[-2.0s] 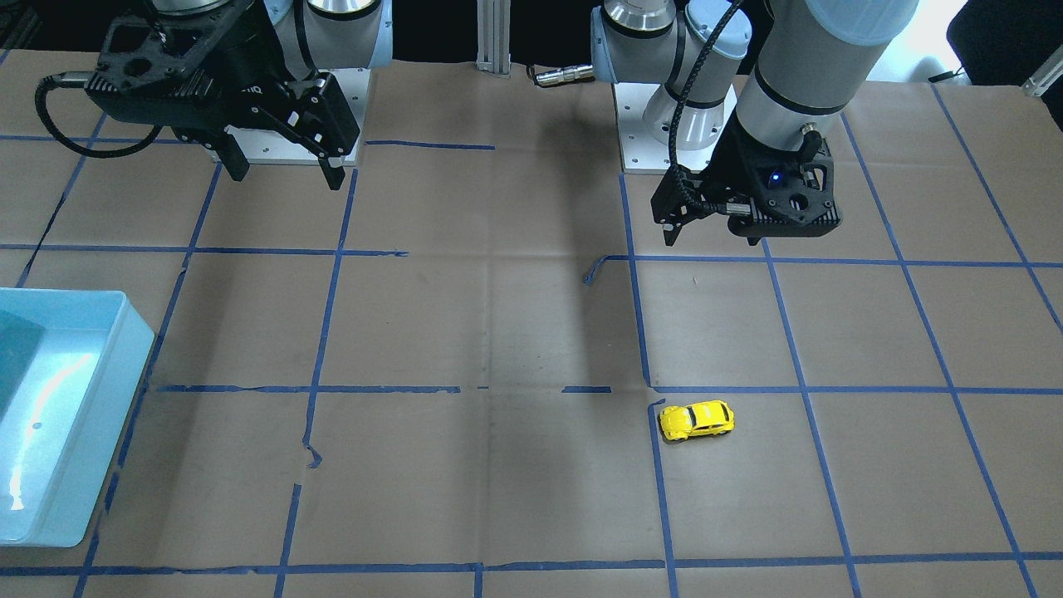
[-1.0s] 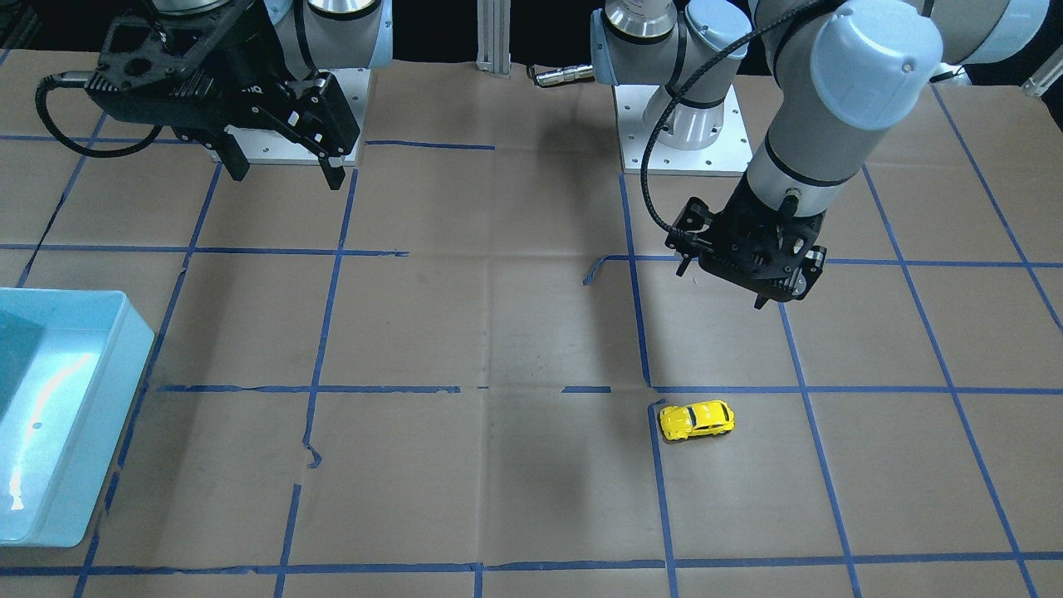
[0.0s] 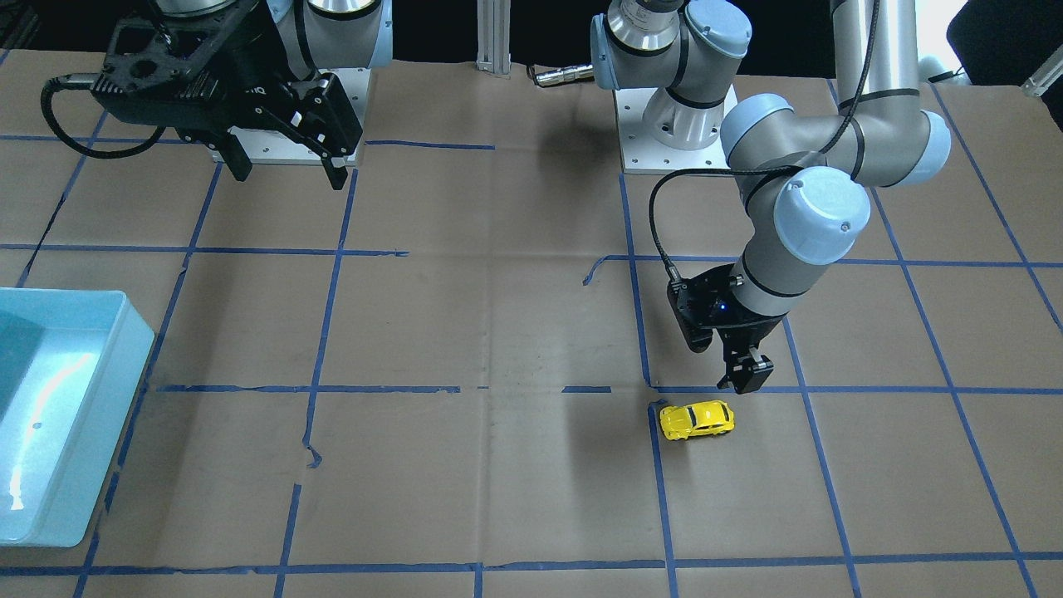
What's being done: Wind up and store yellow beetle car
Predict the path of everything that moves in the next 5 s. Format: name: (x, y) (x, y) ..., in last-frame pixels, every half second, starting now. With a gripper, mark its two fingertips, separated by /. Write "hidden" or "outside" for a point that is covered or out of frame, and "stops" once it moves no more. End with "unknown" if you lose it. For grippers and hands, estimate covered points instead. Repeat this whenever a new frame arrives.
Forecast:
robot's left gripper: (723, 382)/(698, 327) (714, 393)/(702, 336) (723, 419)/(710, 361) (712, 436)/(701, 378) (700, 438)/(692, 384) (698, 429)/(693, 393) (700, 424)/(696, 395) (709, 426)/(705, 398) (695, 428)/(691, 400) stops

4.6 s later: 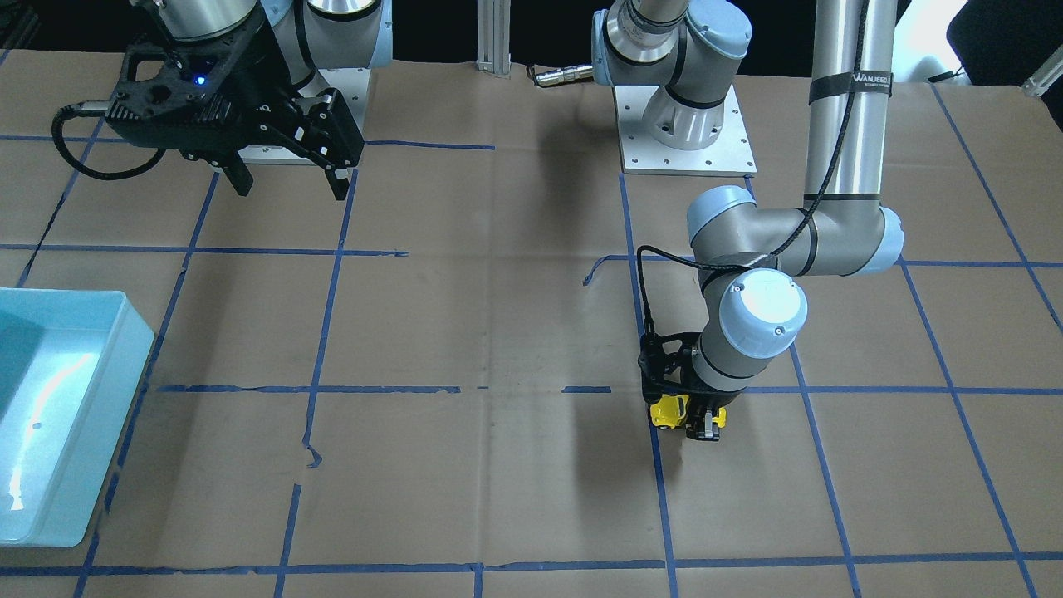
yellow beetle toy car: (688, 412) (696, 411) (705, 409) (716, 409) (732, 409) (751, 407) (770, 406) (724, 403) (624, 399) (463, 396) (307, 394)
robot's left gripper: (687, 424)/(685, 397) (691, 423)/(688, 396) (699, 421)/(697, 394) (717, 422)/(714, 395) (730, 422)/(727, 395) (748, 422)/(744, 395) (772, 420)/(768, 393) (781, 422)/(776, 391) (808, 424)/(798, 380) (806, 393)/(795, 346) (772, 352)/(752, 304)
robot's right gripper: (341, 193)/(253, 189) (341, 193)/(253, 189) (342, 193)/(253, 189) (341, 193)/(253, 189) (342, 192)/(253, 188) (342, 192)/(253, 188) (342, 192)/(253, 188) (342, 192)/(253, 188) (341, 192)/(253, 188) (340, 191)/(251, 190) (324, 189)/(231, 203)

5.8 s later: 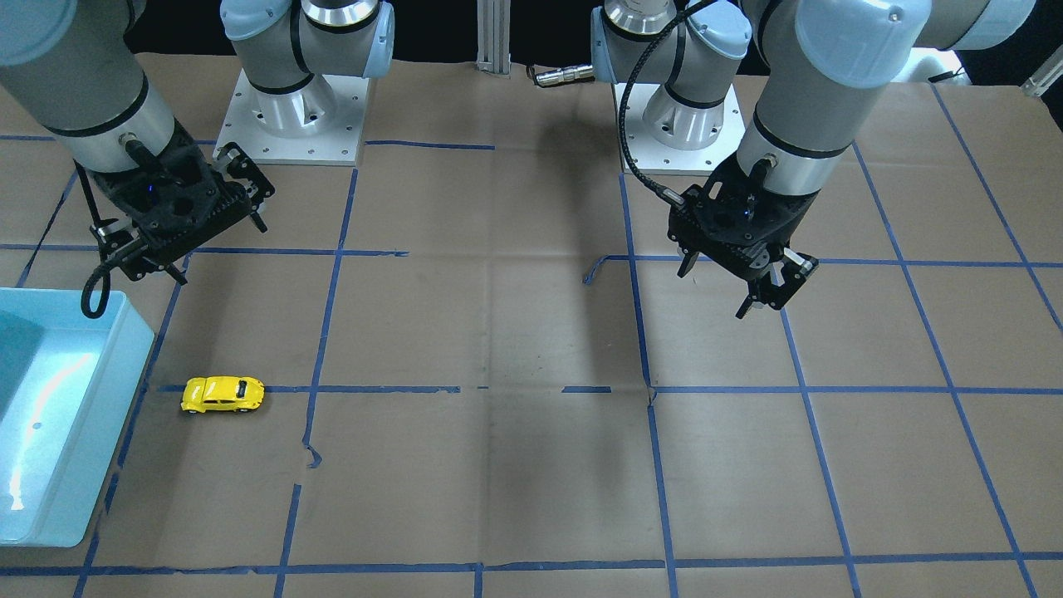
yellow beetle toy car: (223, 394) (223, 394) (223, 394) (223, 394) (220, 395) (217, 396) (176, 393) (115, 387) (73, 391) (32, 396) (10, 401)
robot's left gripper: (738, 313)/(686, 277) (741, 304)/(675, 283) (741, 282)/(676, 278) (736, 271)/(672, 273) stops
robot's right gripper: (260, 229)/(187, 276) (245, 291)/(199, 349) (228, 341)/(208, 403) (226, 363)/(212, 423) (230, 374)/(222, 421) (227, 384)/(221, 413) (202, 375)/(183, 404) (138, 376)/(98, 389) (19, 380)/outside outside (13, 407)/outside

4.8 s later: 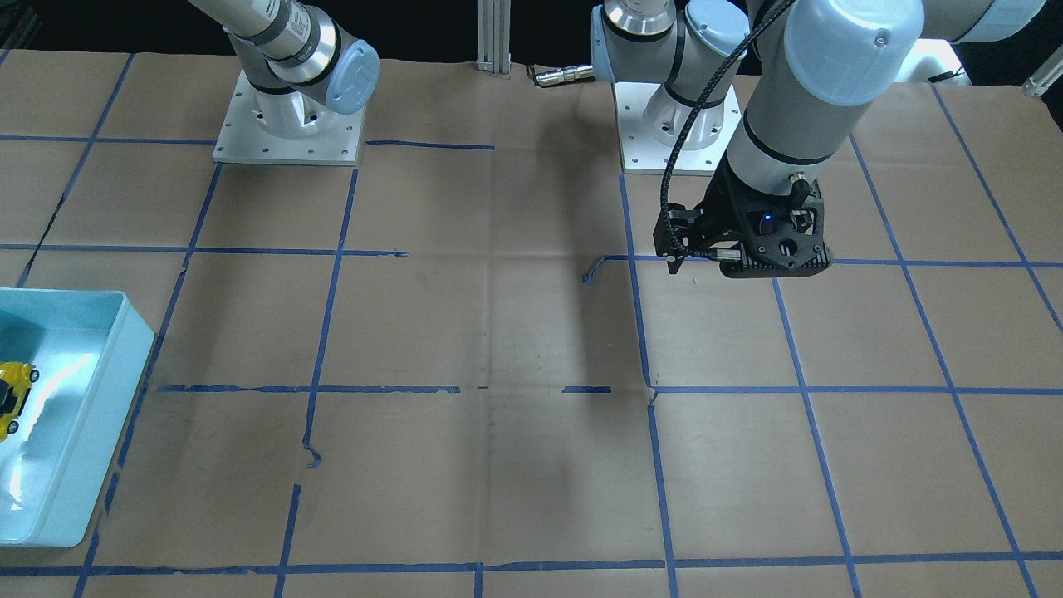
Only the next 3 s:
robot's right gripper: (8, 408)/outside (13, 407)/outside (9, 389)/outside (103, 290)/(12, 304) (282, 212)/(190, 218) (326, 195)/(236, 199) (324, 194)/(235, 197)

